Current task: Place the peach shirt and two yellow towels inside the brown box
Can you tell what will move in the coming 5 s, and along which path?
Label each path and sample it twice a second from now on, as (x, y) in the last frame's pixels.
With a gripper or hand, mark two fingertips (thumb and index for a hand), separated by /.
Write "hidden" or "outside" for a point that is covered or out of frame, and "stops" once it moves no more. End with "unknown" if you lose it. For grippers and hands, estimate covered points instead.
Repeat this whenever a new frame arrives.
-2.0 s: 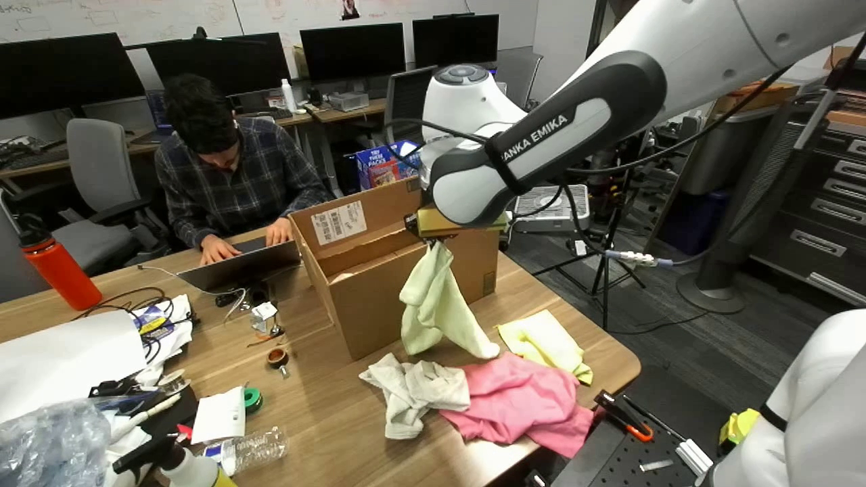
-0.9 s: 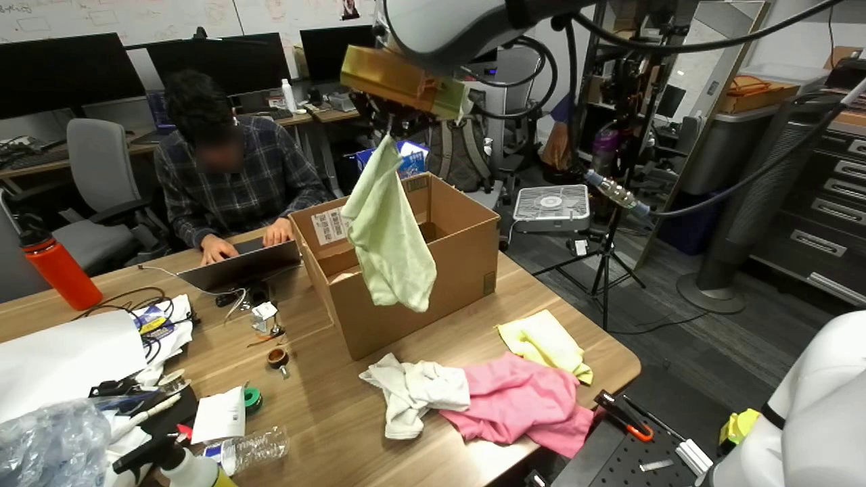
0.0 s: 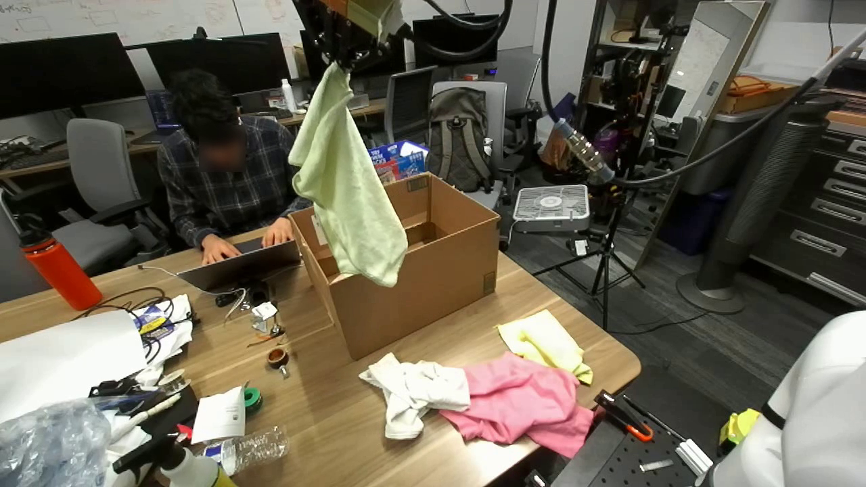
pale yellow-green towel: (345, 184) (323, 190) (317, 181) (313, 174) (335, 226) (357, 278) stops
gripper: (338, 82)/(336, 80) (307, 95)/(305, 93) (282, 95)/(280, 94) (299, 81)/(298, 80) (323, 71)/(321, 70) (344, 83)/(326, 69) (373, 98)/(337, 79) (428, 113)/(388, 106) (489, 136)/(447, 137) (553, 162)/(509, 169) (596, 197)/(552, 208)

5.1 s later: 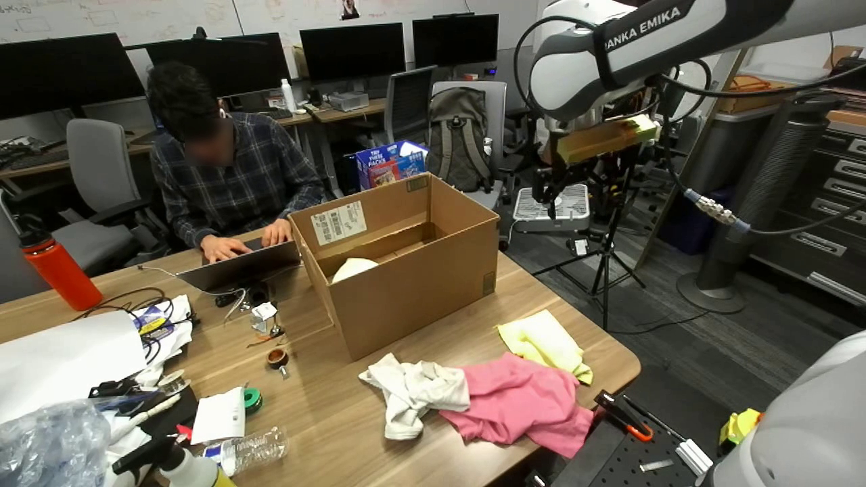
gripper: (598, 204)/(555, 217) (596, 230)/(556, 245) (594, 248)/(554, 262) (575, 265)/(535, 274) (564, 280)/(526, 289) (566, 292)/(529, 302) (558, 301)/(522, 310) (544, 301)/(508, 304) (541, 293)/(506, 295) stops

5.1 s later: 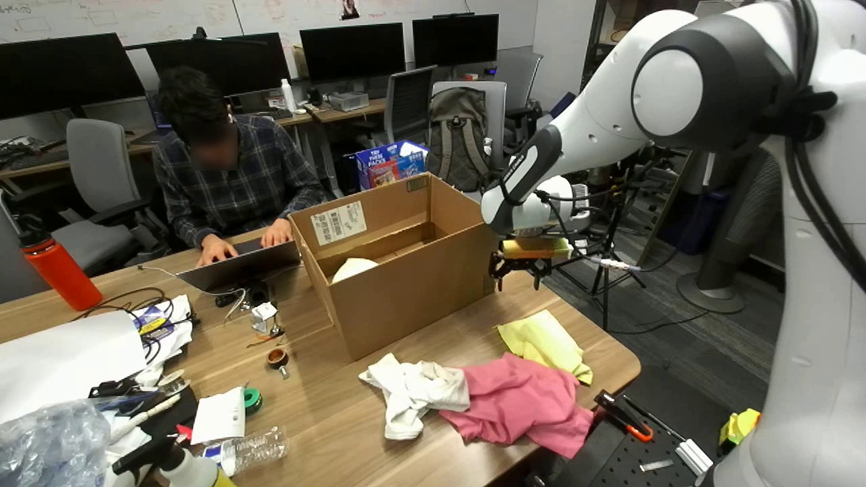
gripper: (536, 289)/(503, 290) (536, 282)/(503, 281) (548, 280)/(516, 278) (562, 290)/(529, 290) (571, 302)/(536, 306) (570, 310)/(535, 313) (564, 313)/(529, 315) (564, 320)/(530, 320) (565, 328)/(531, 328) stops

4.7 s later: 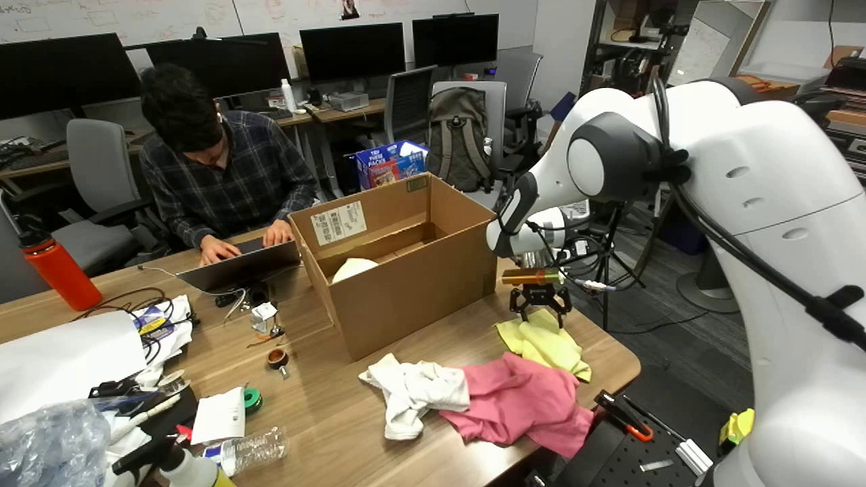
bright yellow towel: (544, 342) (545, 345) (546, 347) (547, 347) (538, 334) (528, 323) (511, 298) (479, 266) (446, 235) (413, 213) (380, 191)
grey laptop: (241, 264) (241, 264) (241, 264) (241, 264) (241, 264) (241, 264) (241, 264) (240, 261) (240, 257) (241, 251) (242, 245)
hand on the left: (237, 252)/(230, 260) (235, 252)/(225, 261) (234, 252)/(222, 262) (235, 252)/(227, 260) (238, 252)/(230, 260) (234, 252)/(225, 261) (235, 252)/(229, 260) (222, 247)/(219, 258) (210, 242)/(210, 254) (213, 238)/(210, 248) (215, 234)/(211, 243)
hand on the right: (264, 239)/(267, 248) (265, 239)/(267, 248) (265, 239)/(268, 248) (264, 239)/(266, 248) (263, 239)/(258, 249) (264, 239)/(261, 248) (264, 239)/(262, 248) (271, 232)/(271, 242) (278, 224)/(280, 235) (282, 219)/(283, 229) (285, 214)/(286, 224)
gripper: (561, 327)/(528, 326) (560, 328)/(529, 325) (551, 331)/(536, 330) (541, 329)/(540, 329) (530, 311)/(529, 310) (521, 286)/(520, 286) (502, 255)/(501, 254) (478, 217)/(477, 217) (449, 172)/(447, 172) (408, 131)/(406, 130) (375, 111)/(373, 110)

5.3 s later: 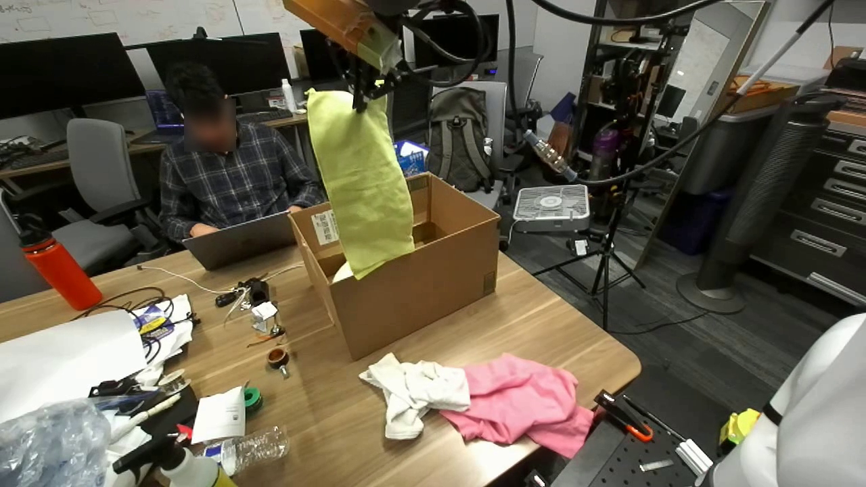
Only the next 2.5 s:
bright yellow towel: (363, 180) (369, 168) (384, 202) hidden hidden hidden
hand on the right: (287, 211)/(288, 221) (274, 214)/(275, 223) stops
gripper: (362, 109)/(361, 108) (365, 95)/(363, 94) (380, 95)/(372, 89) (410, 107)/(381, 92) (474, 113)/(431, 107) (546, 126)/(500, 129)

